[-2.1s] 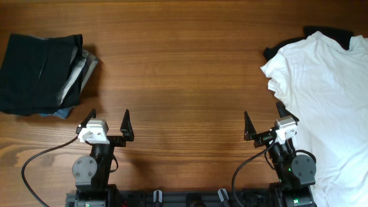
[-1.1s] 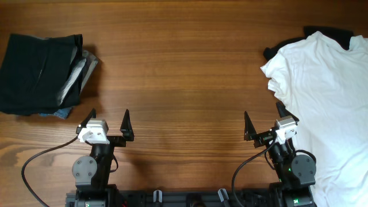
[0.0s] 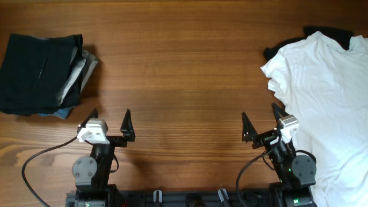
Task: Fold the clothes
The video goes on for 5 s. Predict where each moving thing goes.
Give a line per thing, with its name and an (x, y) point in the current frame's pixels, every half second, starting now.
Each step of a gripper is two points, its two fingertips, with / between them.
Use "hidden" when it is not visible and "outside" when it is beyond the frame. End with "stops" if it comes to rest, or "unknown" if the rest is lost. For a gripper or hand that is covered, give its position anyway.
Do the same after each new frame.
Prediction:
white t-shirt: (328, 108) (328, 108) (328, 108) (328, 108) (328, 108) (330, 108) (328, 108) (328, 108) (330, 108) (335, 108) (336, 101)
robot's left gripper: (97, 110)/(127, 111) (92, 103)/(126, 109) (89, 85)/(122, 82) (101, 92)/(130, 88) (101, 92)/(131, 88) (101, 92)/(131, 88) (101, 92)/(131, 88) (101, 92)/(131, 88) (101, 92)/(131, 88) (101, 92)/(131, 88) (99, 88)/(127, 84)
robot's right gripper: (242, 116)/(270, 106) (244, 115)/(273, 103) (229, 86)/(256, 84) (270, 60)/(290, 70) (275, 78)/(287, 84) (294, 70)/(295, 70) (283, 65)/(304, 74) (282, 76)/(292, 80) (301, 72)/(304, 73) (312, 67)/(313, 67) (317, 14)/(318, 14)

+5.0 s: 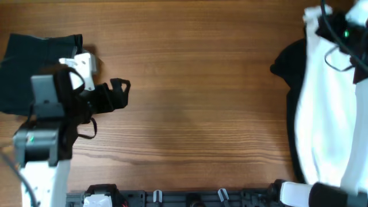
white t-shirt: (336, 101) (286, 95) (238, 102) (193, 109) (193, 109) (175, 98) (145, 81) (145, 81) (145, 81) (153, 82) (162, 82)
robot's left gripper: (99, 88)/(127, 84) (56, 86)/(97, 82) (88, 72)/(117, 71) (141, 49)/(163, 53) (151, 63)/(156, 64) (91, 17)/(93, 17) (78, 27)/(102, 21) (71, 27)/(100, 21) (89, 50)/(118, 47) stops
robot's right gripper: (317, 14)/(318, 14) (128, 88)/(149, 73) (184, 59)/(213, 48) (204, 65)/(237, 59) (201, 70)/(233, 65) (220, 64)/(253, 68) (241, 61)/(266, 69) (207, 93)/(232, 97) (211, 97)/(224, 100) (237, 83)/(238, 83) (203, 15)/(220, 16)

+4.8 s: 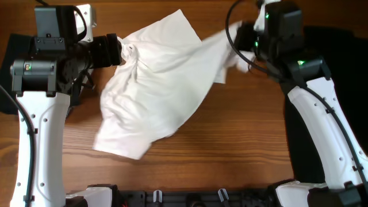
white t-shirt: (159, 82) (165, 82) (165, 82) (165, 82) (165, 82) (173, 83) (187, 86) (200, 88) (203, 89) (203, 89) (195, 95)
robot's left gripper: (89, 50)/(119, 47) (89, 53)/(119, 50) (89, 53)/(120, 50) (89, 53)/(120, 50) (89, 53)/(120, 50) (88, 53)/(121, 50) (88, 53)/(121, 50) (105, 85)/(133, 80) (137, 126)/(152, 120) (144, 113)/(152, 110) (124, 132)/(124, 132)
robot's right gripper: (234, 26)/(234, 26) (221, 46)/(246, 51) (244, 88)/(258, 93) (242, 93)/(255, 96) (241, 89)/(249, 91) (253, 86)/(253, 86) (316, 43)/(347, 55) (301, 41)/(334, 55) (297, 41)/(329, 55) (296, 43)/(328, 56) (295, 44)/(328, 57)

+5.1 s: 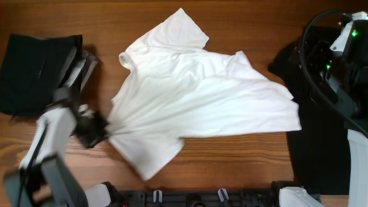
white t-shirt: (193, 97) (160, 108) (160, 108) (160, 108) (167, 104) (186, 89) (184, 89) (183, 90) (185, 97) (178, 102) (171, 108)
robot's left gripper: (109, 135)/(109, 135) (71, 153)/(79, 137) (88, 133)/(95, 122) (112, 102)/(127, 99) (126, 78)/(150, 82) (140, 70)/(157, 72) (121, 83)/(130, 80) (109, 84)/(125, 77) (112, 96)/(130, 88) (118, 108)/(118, 107) (77, 140)/(78, 137)
robot's right gripper: (295, 44)/(328, 57) (266, 53)/(294, 64) (212, 71)/(235, 67) (210, 72)/(218, 70) (219, 45)/(219, 44) (237, 28)/(266, 28) (243, 84)/(253, 86) (251, 122)/(251, 122) (270, 114)/(275, 120) (276, 76)/(286, 84) (261, 64)/(277, 72)

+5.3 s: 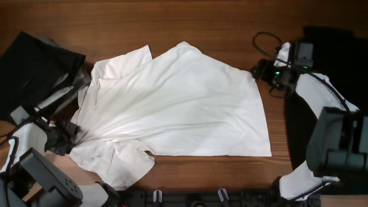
white t-shirt: (167, 111) (167, 111) (167, 111) (168, 107) (171, 103) (172, 100) (172, 100) (172, 100) (172, 100) (170, 101) (167, 104)
black t-shirt: (328, 108) (328, 108) (328, 108) (328, 108) (328, 108) (328, 108) (332, 111) (337, 116) stops
robot's left gripper: (75, 142)/(81, 130) (102, 118)/(112, 110) (103, 85)/(117, 79) (104, 85)/(119, 79) (103, 83)/(119, 76) (118, 87)/(135, 82) (121, 87)/(139, 84) (120, 86)/(139, 82) (121, 96)/(139, 92) (126, 99)/(140, 95) (125, 96)/(140, 92)
robot's right gripper: (251, 70)/(266, 76) (248, 60)/(265, 64) (236, 73)/(246, 74) (248, 36)/(248, 36) (256, 47)/(282, 51) (280, 65)/(280, 65) (320, 93)/(320, 93) (312, 57)/(322, 65) (252, 55)/(259, 56) (237, 84)/(239, 84) (196, 88)/(209, 84)

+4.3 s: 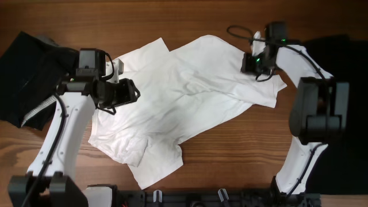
white t-shirt: (172, 100) (168, 103) (165, 105) (161, 108) (163, 107) (163, 106) (163, 106) (162, 106) stops
robot's right gripper: (243, 70)/(243, 70) (208, 105)/(210, 105) (221, 59)/(234, 58) (217, 82)/(229, 82) (229, 77)/(230, 77) (203, 87)/(210, 85) (225, 64)/(248, 65) (226, 77)/(226, 77) (197, 96)/(199, 95) (216, 81)/(234, 79) (211, 86)/(212, 86)

